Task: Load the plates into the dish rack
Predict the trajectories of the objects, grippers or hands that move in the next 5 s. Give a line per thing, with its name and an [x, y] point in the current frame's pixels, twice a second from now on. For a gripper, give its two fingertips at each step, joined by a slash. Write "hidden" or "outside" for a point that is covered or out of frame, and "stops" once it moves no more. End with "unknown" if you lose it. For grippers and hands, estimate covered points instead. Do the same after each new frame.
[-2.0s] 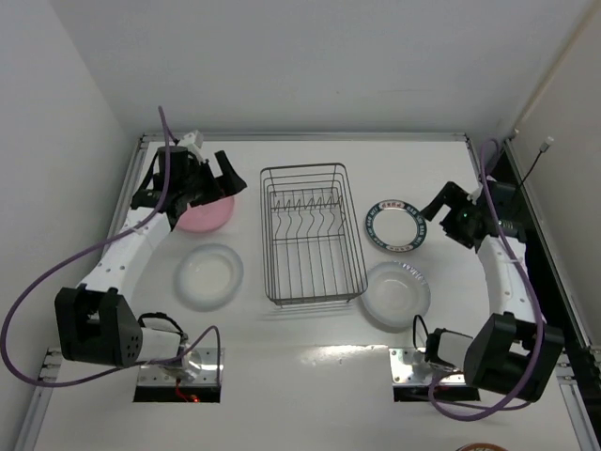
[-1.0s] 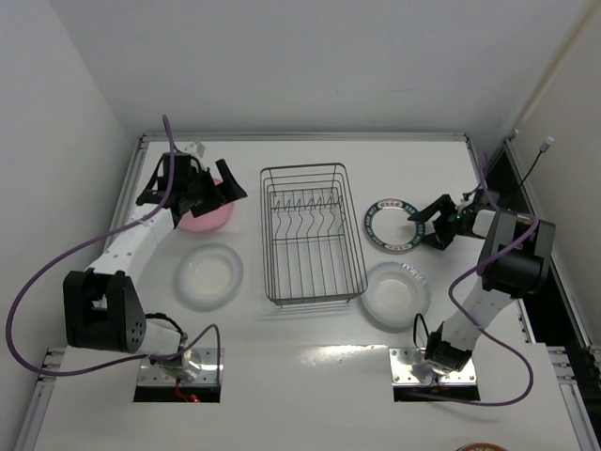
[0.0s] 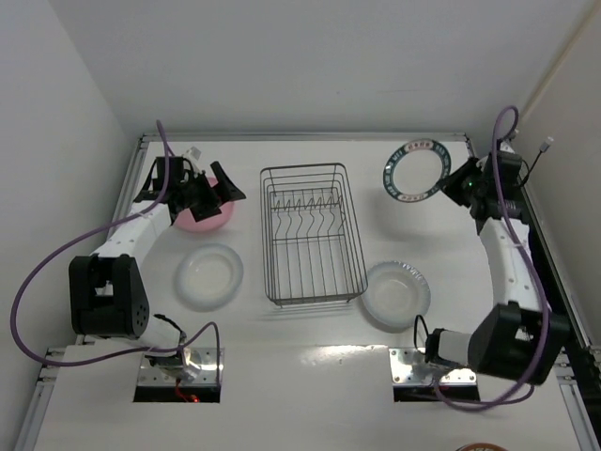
white plate with green patterned rim: [417, 170] [365, 178] [353, 189] [345, 194] [337, 190] [332, 194] [333, 202] [337, 205] stops
robot's right gripper: [439, 183]/[441, 184] [388, 179]/[391, 180] [370, 186]/[374, 186] [362, 190]/[366, 190] [353, 177]/[356, 177] [353, 189]/[356, 188] [351, 201]/[354, 201] [342, 204]/[362, 203] [382, 201]/[418, 207] [402, 266]/[435, 279] [396, 285]/[423, 305]

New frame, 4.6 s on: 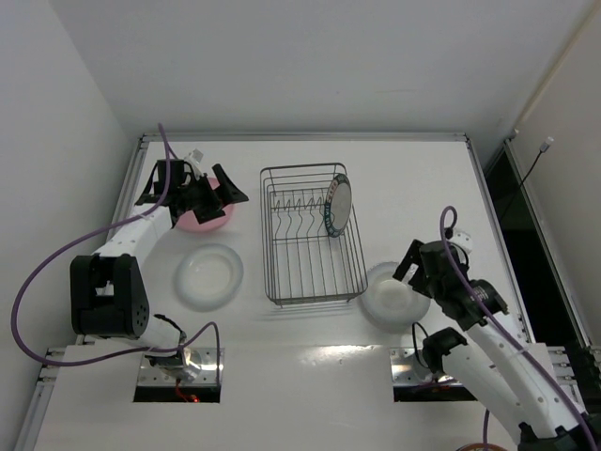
white fluted deep plate: [395, 294] [395, 294] [395, 294] [395, 294] [395, 294] [395, 294] [393, 289] [387, 271] [385, 260] stops
robot's right gripper: [399, 269]/[430, 284] [397, 286]/[423, 307] [397, 287]/[416, 312] [403, 259]/[433, 281] [402, 260]/[410, 261] [392, 295]/[395, 296] [385, 281]/[388, 281] [384, 253]/[387, 254] [392, 243]/[403, 247] [398, 266]/[423, 281] [399, 269]/[406, 275]

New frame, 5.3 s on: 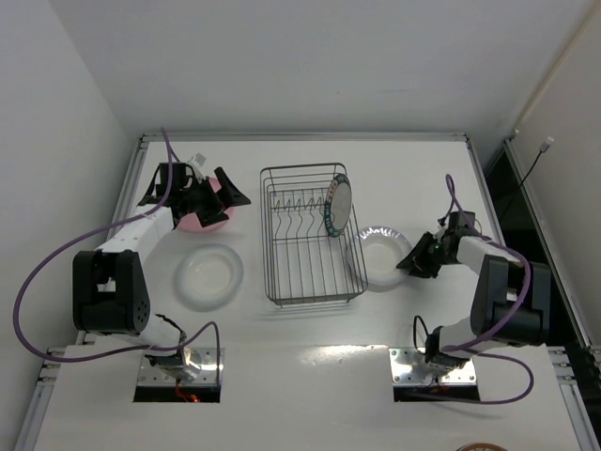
white fluted deep plate: [380, 256] [417, 239] [412, 250] [411, 194] [348, 198] [341, 191] [332, 192] [327, 196] [324, 200] stops
robot's right gripper: [400, 267]/[404, 271] [441, 232]/[443, 233] [436, 240]/[438, 242] [439, 184]/[441, 185] [367, 174]/[370, 174] [345, 166]/[349, 165] [330, 166]/[333, 166] [326, 173]/[329, 172] [317, 181]/[320, 181] [317, 187]/[321, 186] [314, 192]/[335, 190]

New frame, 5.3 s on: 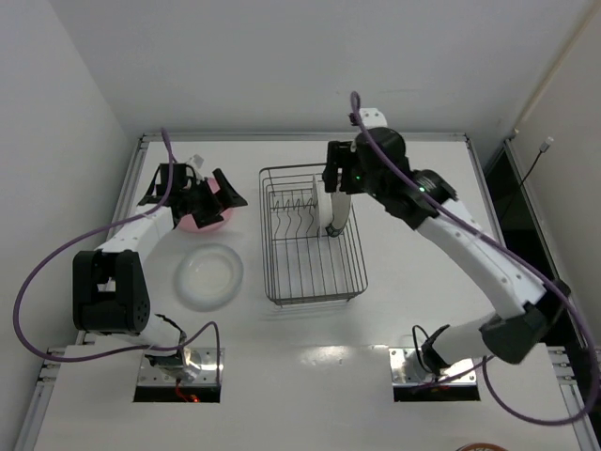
white deep plate: [208, 275] [208, 275] [208, 275] [208, 275] [210, 278] [215, 280] [222, 272] [228, 262] [234, 234] [244, 191] [290, 193]
robot's left gripper: [223, 217]/[246, 202] [209, 203]/[241, 195] [219, 247]/[255, 250] [214, 274]/[249, 276] [224, 282]/[255, 282] [237, 284]/[247, 284] [245, 262]/[251, 262] [237, 255]/[241, 255] [231, 244]/[233, 244] [234, 171]/[236, 171] [280, 176]/[282, 175]
robot's right gripper: [326, 175]/[352, 172] [340, 233]/[364, 226] [353, 240]/[376, 231] [355, 243]/[378, 234] [356, 245]/[380, 236] [359, 246]/[383, 238] [360, 246]/[384, 237] [360, 246]/[384, 237] [358, 248]/[382, 239] [363, 254]/[388, 249] [368, 262]/[394, 260]

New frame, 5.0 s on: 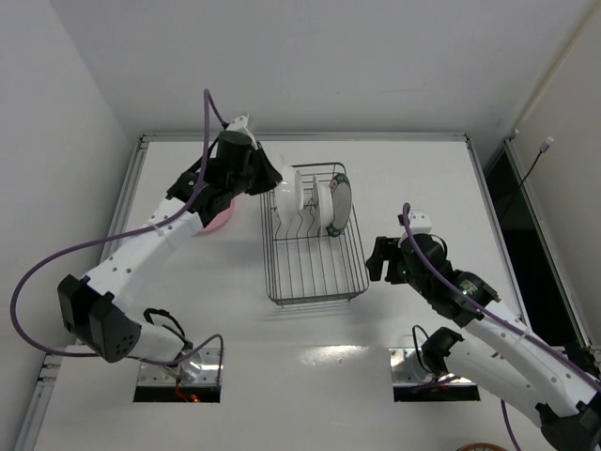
white deep plate: [288, 193] [302, 197] [308, 202] stops
robot's left gripper: [278, 175]/[280, 175] [295, 177]/[297, 176] [301, 184]/[302, 183] [303, 183]/[305, 182] [303, 187]/[304, 187] [304, 187]/[310, 186] [303, 174]/[333, 170] [235, 143]/[275, 137] [196, 186]/[230, 182] [212, 211]/[242, 212] [232, 212]/[234, 212]

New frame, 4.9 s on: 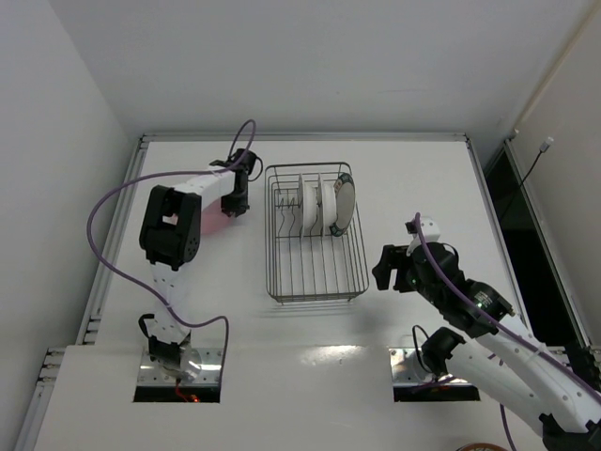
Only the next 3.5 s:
pink plate: [204, 207] [207, 207] [229, 151] [279, 161] [295, 169] [292, 188] [289, 201] [287, 204]
robot's left gripper: [231, 214]/[235, 215] [234, 201]/[236, 201] [251, 133]/[253, 132] [293, 154]/[295, 154] [299, 160]/[300, 160] [298, 182]/[299, 181] [295, 196]/[297, 195] [291, 170]/[313, 165]
robot's right gripper: [374, 270]/[401, 267] [379, 265]/[406, 262] [391, 260]/[419, 258] [392, 261]/[420, 259] stops

